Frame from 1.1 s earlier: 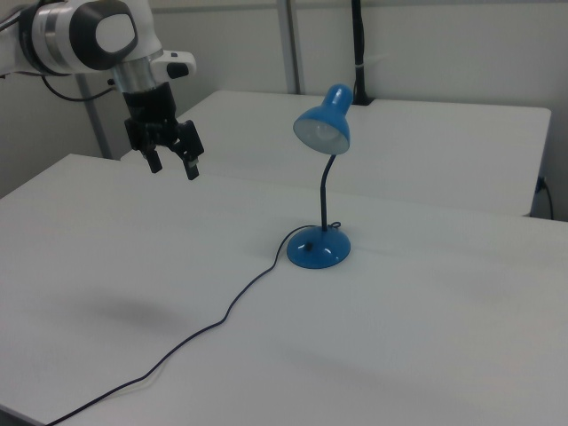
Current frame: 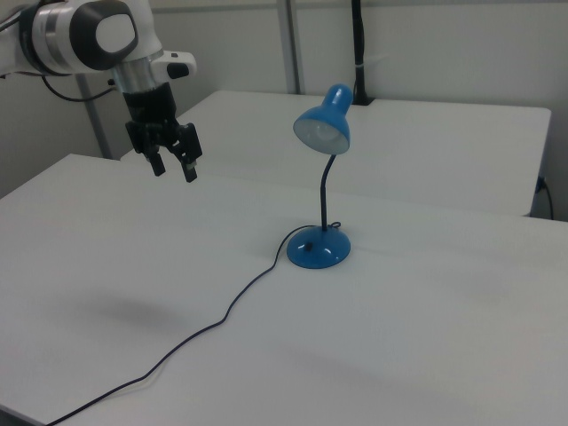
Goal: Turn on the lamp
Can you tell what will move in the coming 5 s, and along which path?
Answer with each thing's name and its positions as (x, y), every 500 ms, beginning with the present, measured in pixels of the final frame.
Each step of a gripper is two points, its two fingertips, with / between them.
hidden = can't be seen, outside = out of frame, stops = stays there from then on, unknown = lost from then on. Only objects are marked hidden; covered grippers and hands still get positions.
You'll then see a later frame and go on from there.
gripper: (193, 179)/(163, 174) (179, 182)/(179, 182) (180, 183)/(179, 183) (191, 194)/(191, 194) (247, 219)/(247, 218) (295, 237)/(294, 237) (309, 244)/(309, 244) (312, 246)/(311, 246) (314, 241)/(314, 241) (308, 242)/(308, 242) (309, 243)/(309, 243)

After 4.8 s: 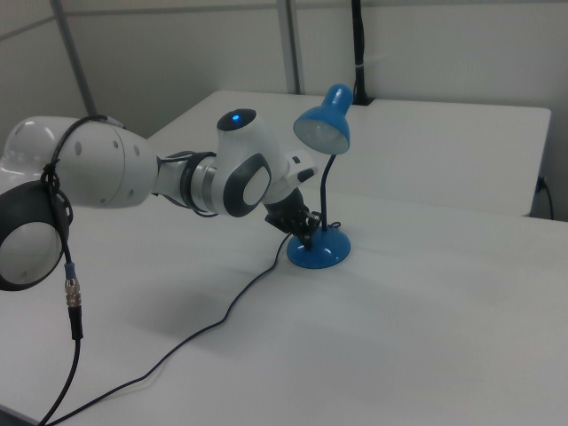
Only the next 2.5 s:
gripper: (309, 243)/(309, 243) (310, 242)/(310, 242) (312, 238)/(312, 238) (274, 224)/(274, 224) (208, 197)/(207, 196) (187, 182)/(174, 180)

